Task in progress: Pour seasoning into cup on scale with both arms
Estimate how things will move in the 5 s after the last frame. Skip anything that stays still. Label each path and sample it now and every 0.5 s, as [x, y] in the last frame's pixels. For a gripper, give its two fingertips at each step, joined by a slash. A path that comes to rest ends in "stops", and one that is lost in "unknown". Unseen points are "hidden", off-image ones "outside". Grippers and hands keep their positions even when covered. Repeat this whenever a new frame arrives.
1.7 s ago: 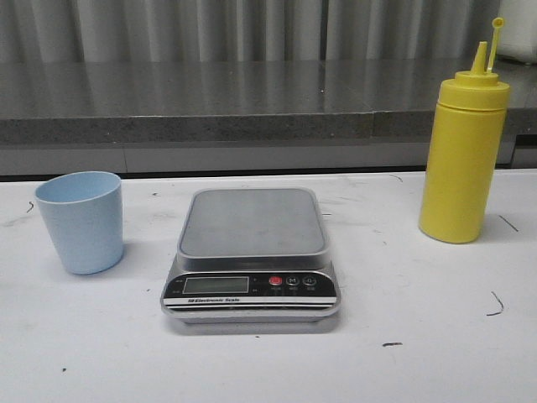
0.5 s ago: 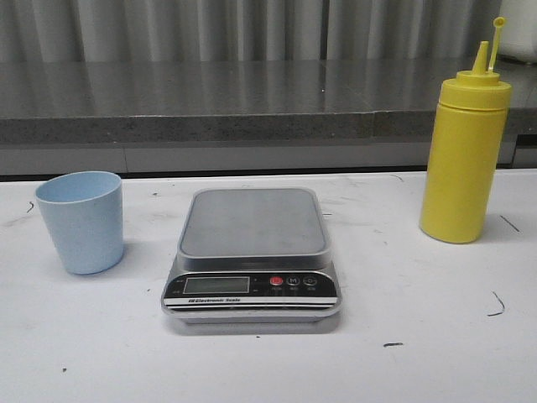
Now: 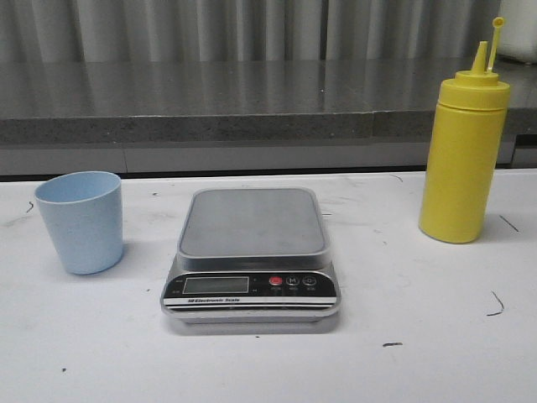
light blue cup: [81, 222] [81, 222] [81, 222] [81, 222] [81, 222] [81, 222] [81, 222] [100, 194] [149, 159] [245, 160] [245, 174]
robot's left gripper: outside outside outside outside outside outside/[23, 155] [23, 199]/[62, 200] [48, 197]/[50, 197] [121, 116]/[123, 116] [217, 138]/[218, 139] [208, 152]/[225, 155]

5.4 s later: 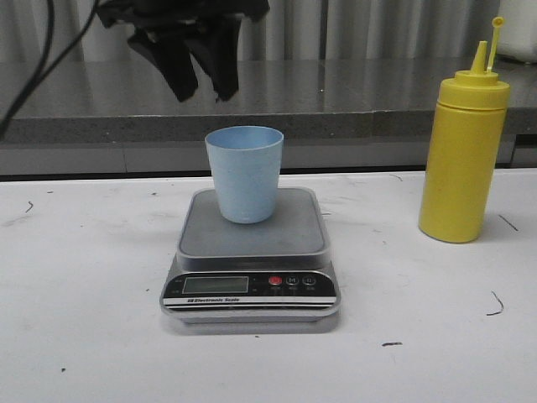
yellow squeeze bottle: [464, 151] [464, 151] [464, 151] [464, 151] [464, 151] [464, 151] [464, 151] [464, 151] [464, 151] [463, 151] [463, 137]
robot's left gripper: [193, 90]/[223, 91] outside outside stops
robot's right gripper: outside outside outside outside outside outside outside [473, 162]/outside [444, 161]/[505, 163] [420, 160]/[475, 161] [423, 163]/[467, 163]

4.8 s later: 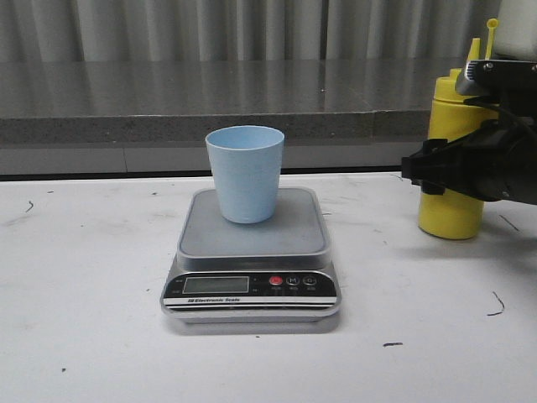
yellow squeeze bottle: [460, 149] [468, 117] [444, 46] [403, 80] [380, 60] [374, 49] [383, 73] [452, 76] [510, 102] [516, 127] [481, 137]
robot's right gripper: [423, 162]/[466, 163] [435, 134]/[480, 125] [425, 58]/[459, 26] [399, 118]/[406, 73] [386, 92]/[373, 45] [383, 68]/[365, 21] [382, 92]/[381, 43] [424, 112]/[464, 83] [474, 139]/[521, 128] [475, 149]/[516, 144] [440, 152]/[478, 146]

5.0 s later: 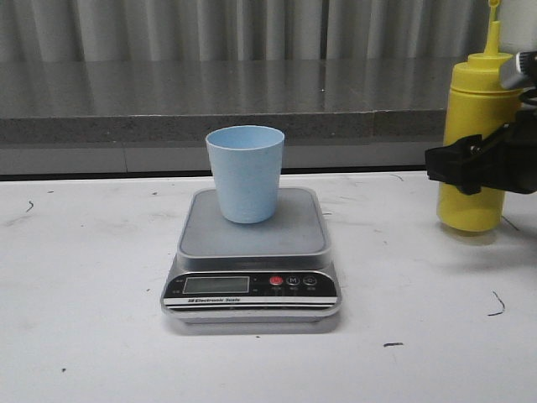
yellow squeeze bottle: [479, 138] [477, 149] stops
robot's right gripper: [439, 154]/[476, 148] [436, 161]/[475, 156] [443, 157]/[485, 153] [489, 184]/outside outside outside outside stops

